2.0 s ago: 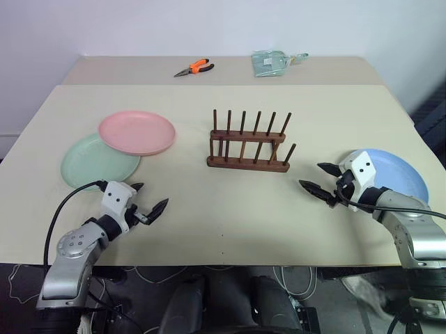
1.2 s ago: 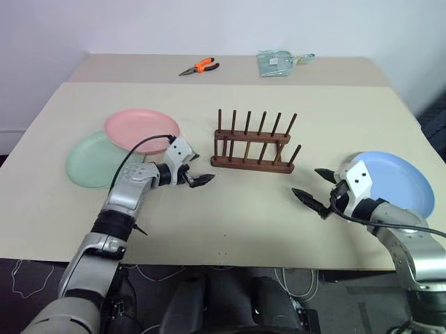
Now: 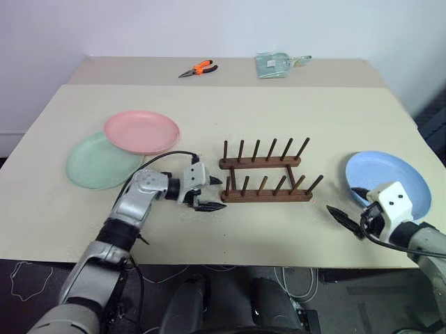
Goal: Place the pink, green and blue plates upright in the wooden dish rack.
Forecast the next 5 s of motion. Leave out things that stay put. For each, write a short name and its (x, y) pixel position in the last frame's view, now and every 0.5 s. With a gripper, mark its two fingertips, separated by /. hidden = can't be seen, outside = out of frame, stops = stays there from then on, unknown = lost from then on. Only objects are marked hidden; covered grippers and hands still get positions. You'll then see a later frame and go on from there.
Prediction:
pink plate: (141, 131) (141, 131) (141, 131) (141, 131) (141, 131) (146, 117) (220, 90) (261, 86) (291, 78) (322, 70) (325, 101)
wooden dish rack: (268, 174) (271, 175) (269, 157) (268, 150) (268, 150) (268, 150) (268, 150) (268, 150) (270, 150) stops
left gripper: (223, 182)/(227, 206) (233, 211)/(236, 219) (230, 184)/(233, 190) (200, 166)/(206, 172) (152, 143)/(152, 144) (124, 138)/(128, 141) (179, 94)/(184, 95) (217, 83)/(222, 85) (197, 115)/(210, 124) (176, 147)/(197, 163) (197, 160)/(216, 180)
right gripper: (326, 205)/(350, 189) (302, 216)/(303, 214) (293, 192)/(300, 185) (275, 191)/(292, 175) (262, 196)/(279, 174) (255, 195)/(275, 170) (249, 145)/(268, 105) (263, 122)/(256, 117) (289, 109)/(289, 105) (314, 95)/(321, 94) (318, 114)/(323, 113)

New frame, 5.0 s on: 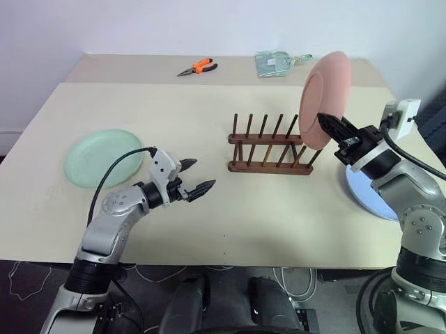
pink plate: (325, 101) (323, 128) (321, 128) (318, 128) (316, 127) (316, 127) (316, 127) (316, 127) (316, 127) (316, 127) (311, 127)
green plate: (104, 159) (104, 159) (128, 137) (157, 109) (187, 81) (217, 90) (249, 71) (288, 86) (287, 95) (286, 94) (276, 125)
left gripper: (197, 160)/(216, 180) (193, 160)/(213, 180) (164, 127)/(182, 138) (154, 103)/(165, 109) (144, 79)/(148, 80) (173, 79)/(186, 75) (73, 83)/(106, 79) (178, 153)/(199, 166) (187, 159)/(208, 173) (190, 159)/(210, 174) (191, 159)/(212, 175)
right gripper: (318, 114)/(323, 113) (328, 113)/(355, 101) (307, 113)/(334, 88) (267, 135)/(287, 101) (227, 157)/(240, 115) (231, 134)/(229, 124) (243, 112)/(251, 106) (275, 103)/(281, 102) (277, 107)/(282, 106) (277, 104)/(282, 103) (260, 113)/(289, 104)

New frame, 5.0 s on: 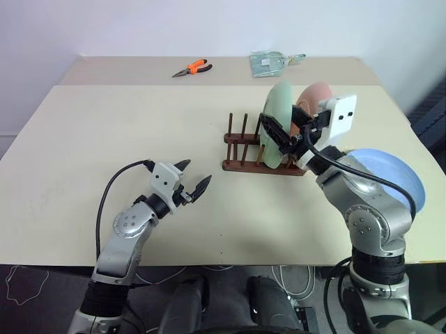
blue plate: (387, 185) (387, 185) (387, 185) (387, 182) (359, 45) (244, 54) (232, 94) (230, 87) (230, 120) (235, 122) (239, 122)
left gripper: (191, 159)/(212, 175) (196, 160)/(216, 176) (201, 161)/(220, 178) (202, 161)/(221, 179) (182, 152)/(203, 166) (160, 141)/(183, 153) (160, 145)/(184, 157) (166, 148)/(189, 160) (167, 150)/(190, 163) (168, 149)/(190, 162) (156, 153)/(179, 165)
right gripper: (260, 113)/(289, 104) (317, 83)/(351, 65) (345, 168)/(373, 159) (351, 176)/(355, 172) (334, 44)/(341, 42) (245, 22)/(250, 20) (229, 65)/(233, 63) (231, 52)/(235, 49) (232, 73)/(237, 71) (227, 38)/(254, 40) (368, 120)/(401, 110)

